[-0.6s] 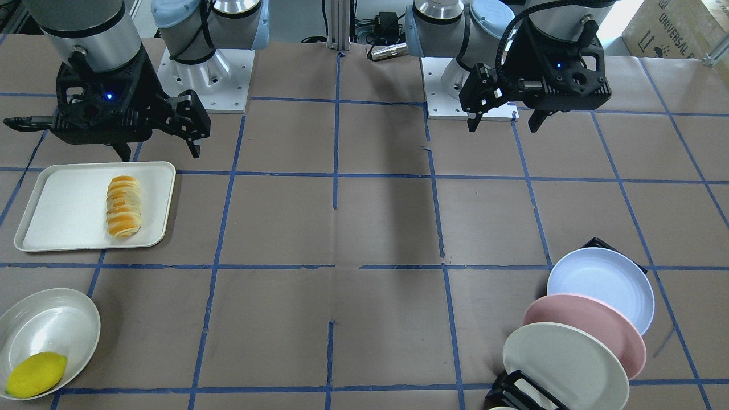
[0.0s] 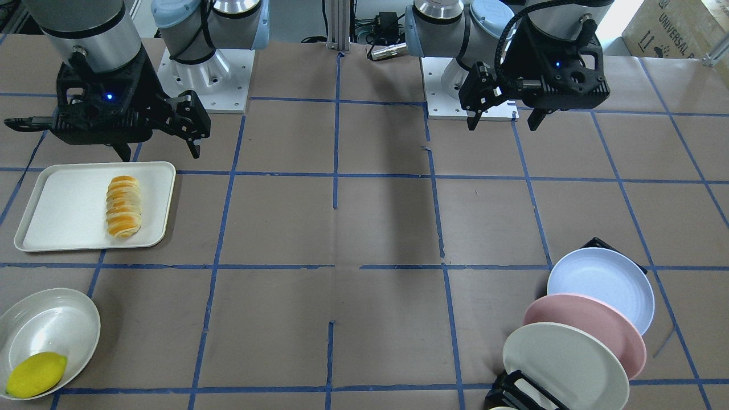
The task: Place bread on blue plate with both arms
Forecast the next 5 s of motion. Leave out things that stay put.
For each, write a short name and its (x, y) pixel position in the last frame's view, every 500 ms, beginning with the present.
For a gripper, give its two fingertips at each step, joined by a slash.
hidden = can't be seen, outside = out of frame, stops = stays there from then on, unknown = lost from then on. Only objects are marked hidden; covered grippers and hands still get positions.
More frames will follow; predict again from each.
striped bread roll: (123, 206) (123, 206) (123, 206) (123, 206) (123, 206) (123, 206) (120, 205) (92, 191) (48, 165) (86, 152) (133, 140)
light blue plate: (600, 292) (600, 292) (600, 292) (600, 292) (600, 292) (600, 292) (602, 290) (611, 268) (616, 229) (521, 224) (415, 223)
robot's left gripper: (529, 127)/(473, 126) (585, 143)/(532, 144) (668, 190)/(624, 192) (697, 257)/(659, 253) (672, 296)/(639, 290) (651, 302)/(629, 298) (644, 302)/(642, 301) (659, 280)/(658, 280) (661, 229)/(659, 228) (569, 194)/(567, 194) (449, 221)/(447, 221)
robot's right gripper: (195, 154)/(131, 156) (181, 160)/(118, 170) (115, 189)/(62, 205) (123, 202)/(80, 216) (138, 204)/(98, 218) (138, 206)/(102, 218) (128, 207)/(114, 211) (90, 197)/(84, 198) (40, 158)/(32, 159) (77, 124)/(68, 125) (145, 137)/(139, 138)

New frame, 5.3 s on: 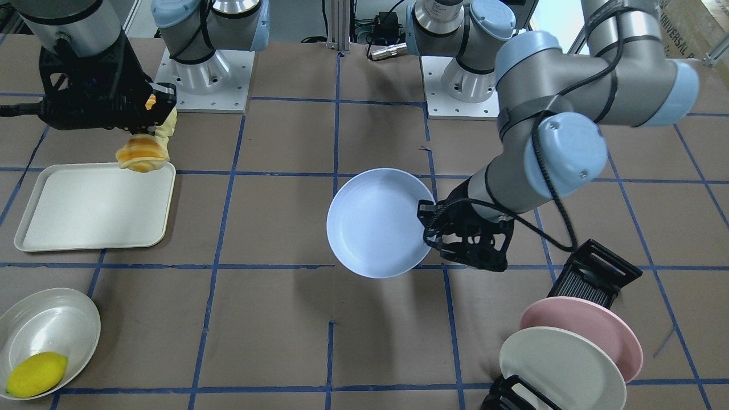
striped bread roll: (148, 137) (190, 177) (233, 218) (272, 243) (311, 263) (329, 273) stops
light blue plate: (380, 222) (361, 243) (341, 264) (336, 269) stops
robot's left gripper: (413, 250)/(411, 250) (381, 270)/(378, 269) (405, 281)/(382, 274) (479, 237)/(431, 228) (518, 185)/(463, 178) (536, 160)/(479, 153) (547, 162)/(490, 157) (542, 175)/(486, 170) (547, 163)/(489, 158) (549, 149)/(492, 144) (546, 152)/(490, 148)
robot's right gripper: (159, 145)/(153, 146) (186, 169)/(180, 170) (243, 219)/(238, 220) (267, 244)/(262, 245) (314, 266)/(310, 267) (329, 268)/(325, 270) (338, 271)/(334, 272) (348, 266)/(320, 276) (339, 253)/(293, 266) (310, 252)/(256, 263) (225, 261)/(162, 265)

